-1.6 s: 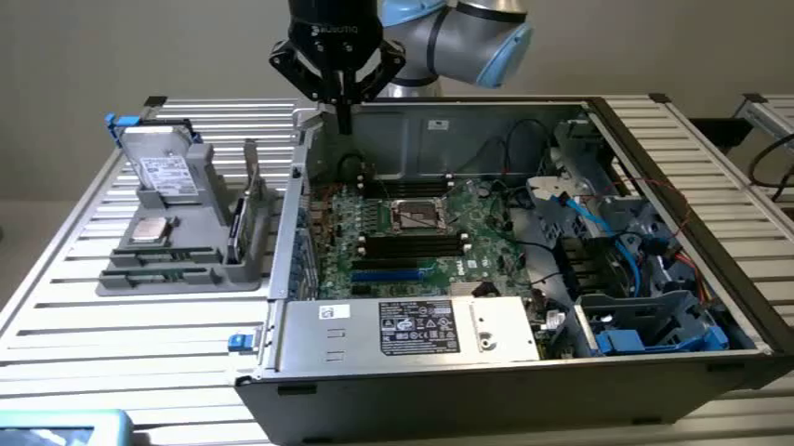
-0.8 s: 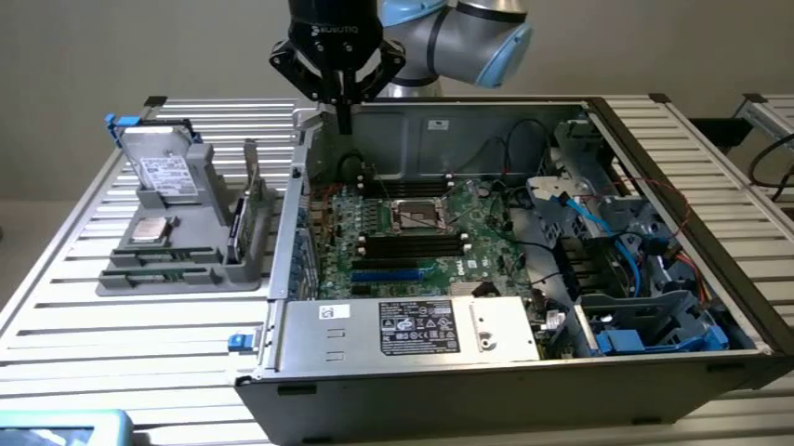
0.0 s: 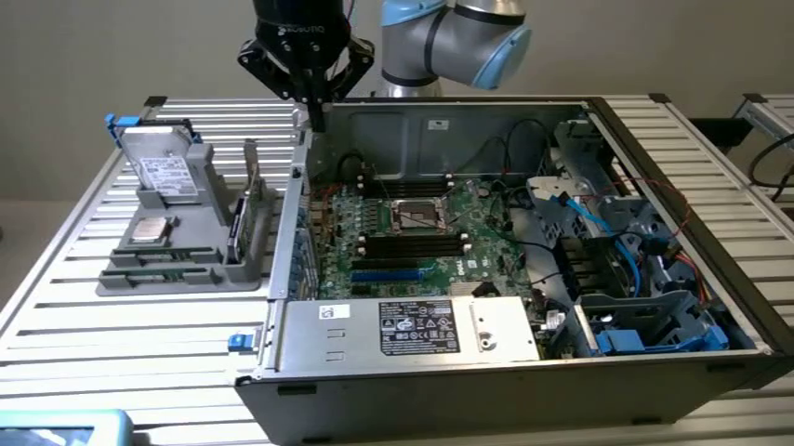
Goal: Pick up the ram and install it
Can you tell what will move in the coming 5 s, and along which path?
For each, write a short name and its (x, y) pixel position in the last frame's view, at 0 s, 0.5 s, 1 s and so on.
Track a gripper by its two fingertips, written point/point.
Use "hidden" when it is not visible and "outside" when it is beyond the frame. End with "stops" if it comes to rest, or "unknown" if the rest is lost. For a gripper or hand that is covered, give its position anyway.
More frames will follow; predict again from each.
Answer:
gripper: (321, 128)/(321, 128) (301, 126)/(300, 126) (280, 126)/(279, 126) (259, 128)/(259, 128) (251, 130)/(251, 130) (249, 132)/(249, 132) (245, 134)/(244, 134) (236, 137)/(235, 137) (219, 141)/(219, 141) (200, 146)/(199, 146) (184, 149)/(183, 149)

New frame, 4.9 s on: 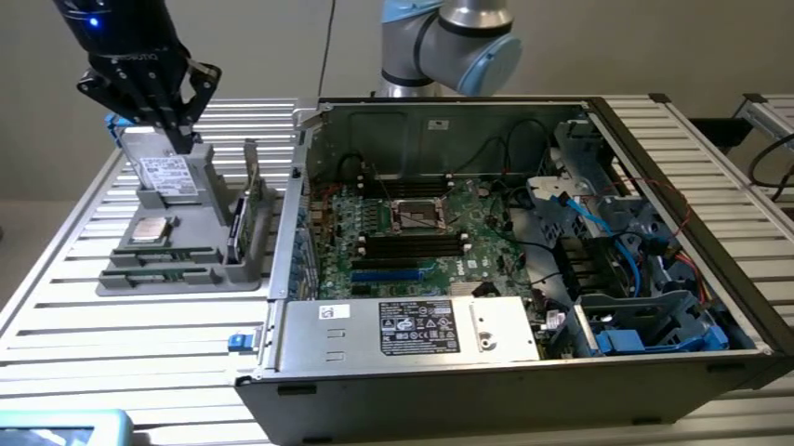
gripper: (187, 149)/(186, 149) (174, 152)/(173, 152) (164, 156)/(163, 156) (155, 160)/(155, 160) (148, 164)/(148, 164) (145, 168)/(144, 168) (140, 173)/(140, 173) (141, 177)/(141, 177) (145, 181)/(145, 181) stops

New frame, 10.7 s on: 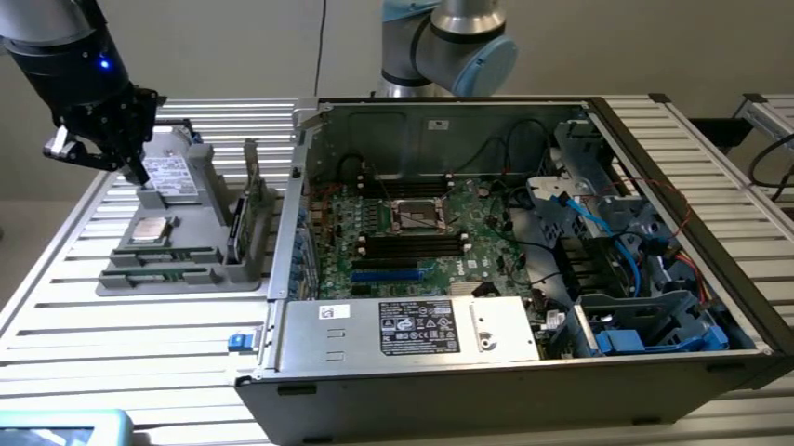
gripper: (138, 181)/(138, 181) (137, 181)/(137, 181) (136, 182)/(136, 182) (135, 182)/(135, 183) (135, 182)/(135, 183) (135, 183)/(135, 183) (135, 184)/(135, 184) (138, 186)/(138, 186) (140, 185)/(137, 190) (140, 186)/(134, 199) (141, 192)/(135, 205)

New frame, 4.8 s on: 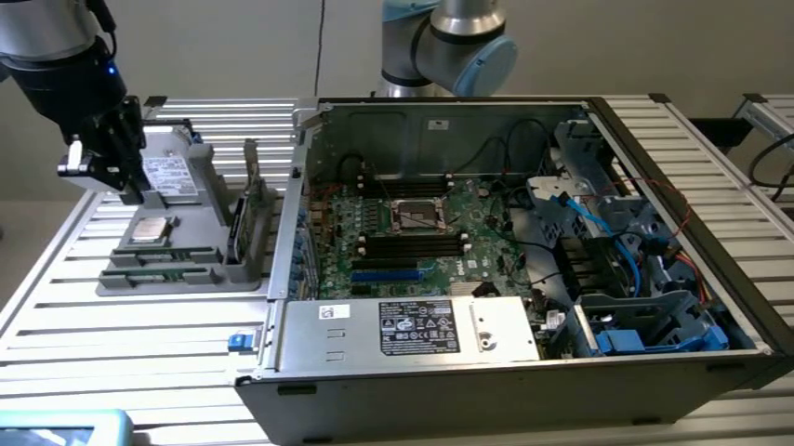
gripper: (141, 190)/(135, 202) (141, 196)/(135, 209) (142, 203)/(136, 216) (143, 208)/(138, 221) (146, 212)/(139, 228) (149, 216)/(141, 234) (152, 221)/(144, 239) (154, 225)/(146, 242) (154, 230)/(146, 248) (154, 237)/(146, 255) (157, 242)/(149, 260)

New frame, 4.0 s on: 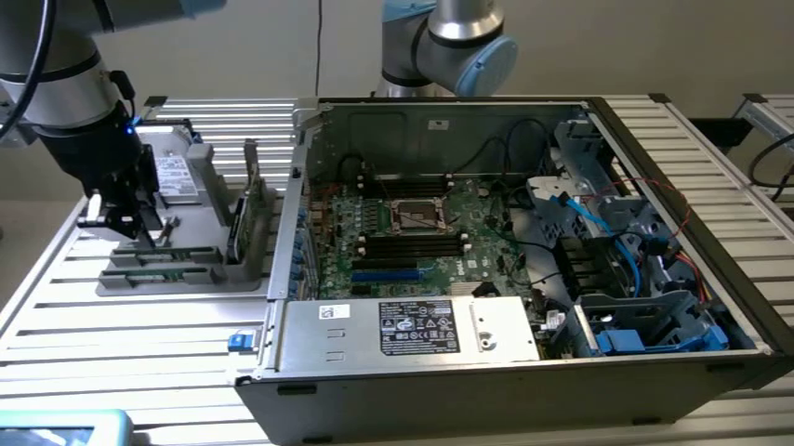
gripper: (154, 230)/(146, 248) (154, 237)/(146, 255) (157, 242)/(149, 260) (158, 245)/(151, 263) (160, 247)/(153, 265) (163, 250)/(155, 268) (165, 255)/(158, 272) (168, 258)/(161, 276) (170, 262)/(163, 279) stops

